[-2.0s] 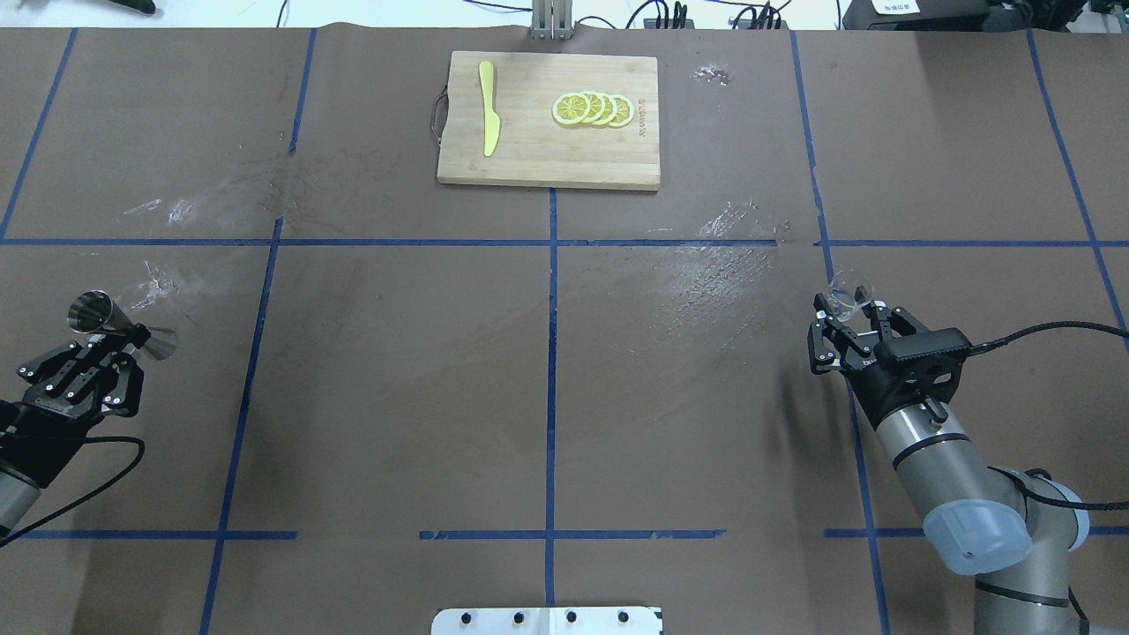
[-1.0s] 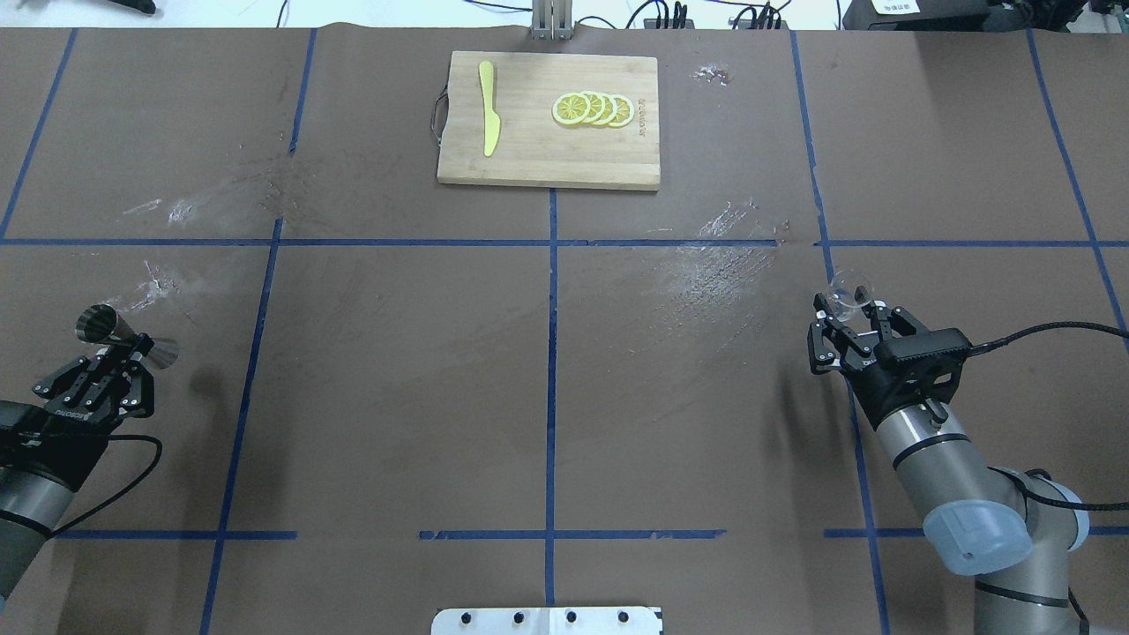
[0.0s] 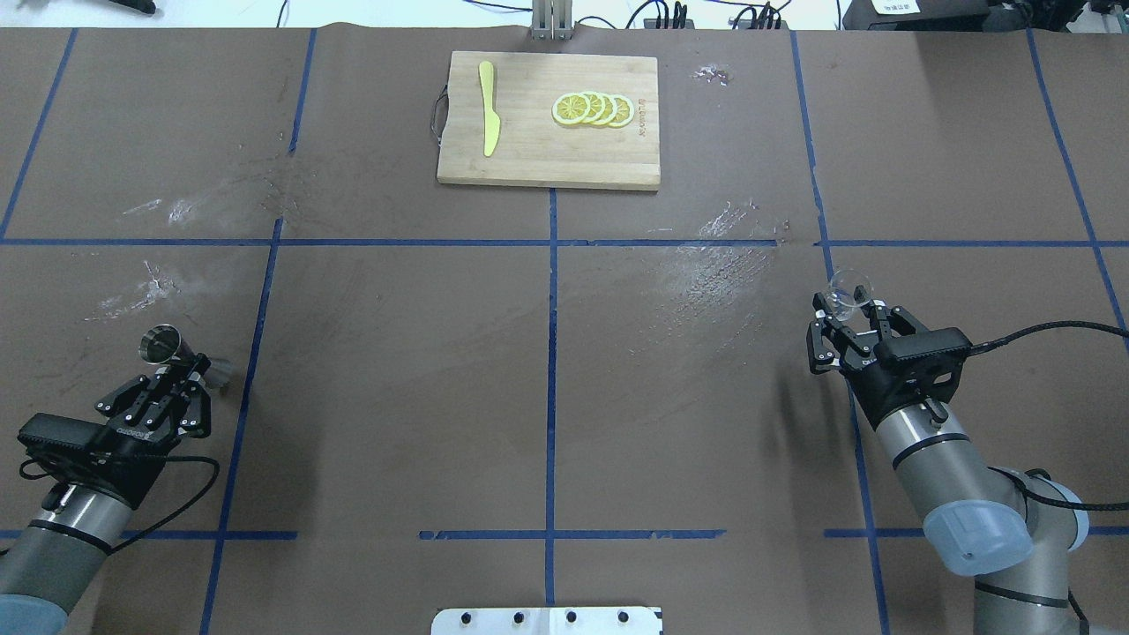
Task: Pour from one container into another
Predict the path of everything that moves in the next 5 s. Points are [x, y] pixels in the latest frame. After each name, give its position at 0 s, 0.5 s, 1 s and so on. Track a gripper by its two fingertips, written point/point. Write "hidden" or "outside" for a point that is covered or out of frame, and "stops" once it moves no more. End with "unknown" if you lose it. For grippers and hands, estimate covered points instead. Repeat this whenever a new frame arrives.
steel jigger: [185, 356] [192, 366] [194, 369] stops
robot's left gripper: [191, 355]/[206, 357] [200, 365]/[215, 368] [201, 369]/[215, 372] [202, 371]/[216, 374] [203, 371]/[217, 374] [204, 371]/[220, 374] [196, 370]/[226, 376] [168, 368]/[232, 379] [155, 351]/[220, 359] [131, 335]/[197, 346] [109, 262]/[179, 284]

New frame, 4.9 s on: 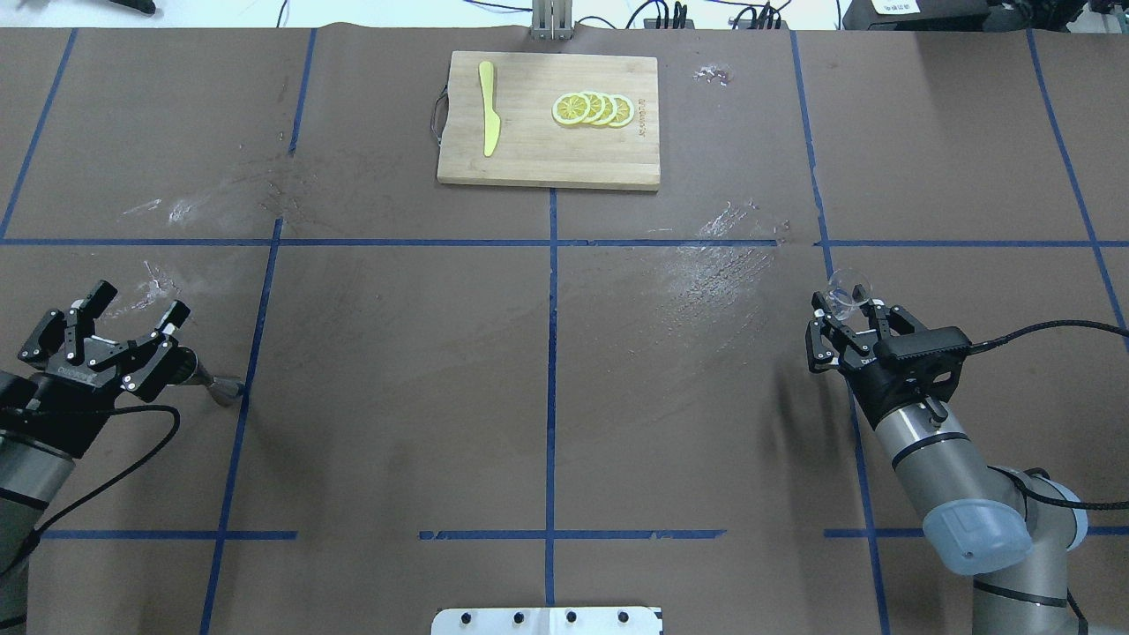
clear glass cup: [843, 300] [842, 300] [843, 301] [845, 301] [848, 303] [846, 302] [844, 299] [843, 294] [842, 290] [877, 298] [886, 311]
robot's left gripper: [113, 282]/[183, 301] [87, 190]/[162, 226] outside/[60, 186] outside outside outside outside outside outside stops
robot's right gripper: [817, 294]/[853, 288] [817, 294]/[853, 288] [817, 295]/[854, 288] [819, 295]/[855, 289] [822, 295]/[858, 289] [820, 295]/[856, 288] [814, 294]/[850, 288] [807, 292]/[843, 286] [811, 282]/[848, 276] [855, 290]/[893, 284] [858, 308]/[894, 302]

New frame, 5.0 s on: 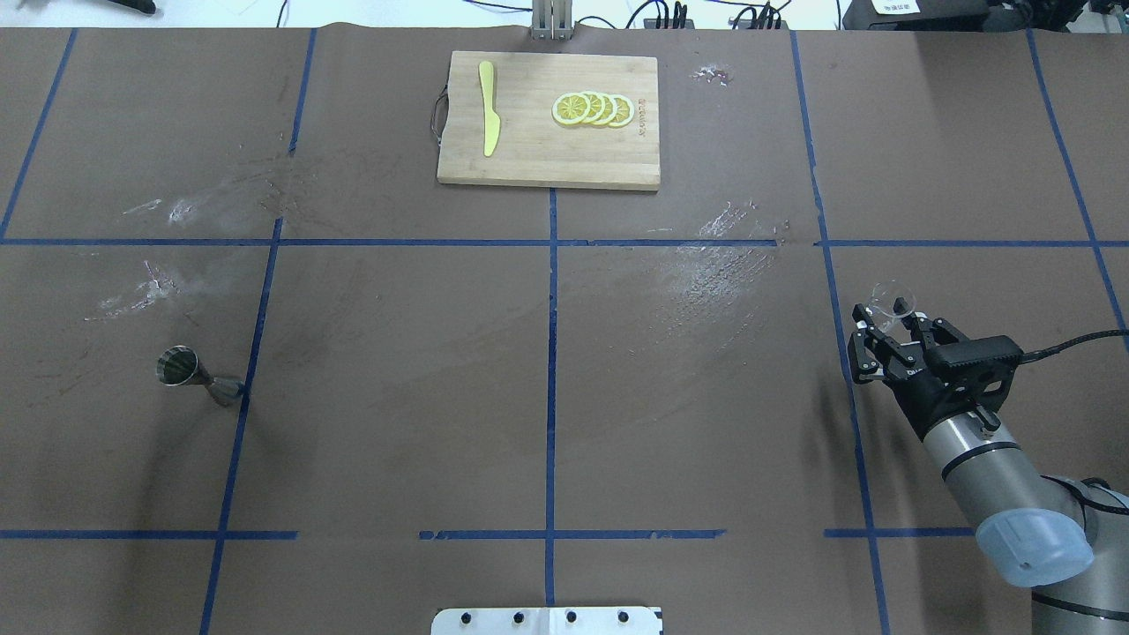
clear glass cup: [886, 312] [881, 329] [873, 339] [868, 341] stops
robot's right gripper: [858, 310]/[894, 304] [856, 328]/[890, 322] [849, 338]/[883, 333] [837, 340]/[871, 334] [823, 346]/[882, 336] [818, 339]/[882, 329] [832, 302]/[901, 289] [861, 243]/[932, 228] [994, 200]/[1073, 177] outside outside

